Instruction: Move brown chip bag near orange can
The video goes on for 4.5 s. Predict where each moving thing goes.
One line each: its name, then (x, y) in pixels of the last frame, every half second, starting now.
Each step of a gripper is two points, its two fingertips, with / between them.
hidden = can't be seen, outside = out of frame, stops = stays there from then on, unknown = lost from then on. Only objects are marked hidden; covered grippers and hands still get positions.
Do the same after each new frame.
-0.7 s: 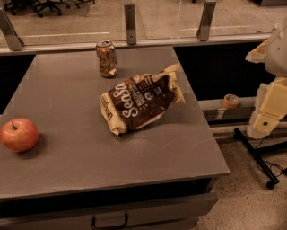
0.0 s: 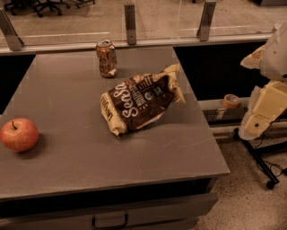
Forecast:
brown chip bag: (141, 100) (141, 100) (141, 100) (139, 100) (129, 98) (116, 96) (114, 86) (118, 74) (122, 68) (126, 66)
robot gripper: (243, 136)/(242, 63) (211, 137)/(216, 76) (181, 129)/(195, 76) (156, 118)/(172, 83) (143, 105)/(157, 84) (136, 92)/(144, 81) (135, 77)/(140, 71) (135, 61)/(139, 56) (139, 54)/(141, 49) (144, 53)/(146, 48)

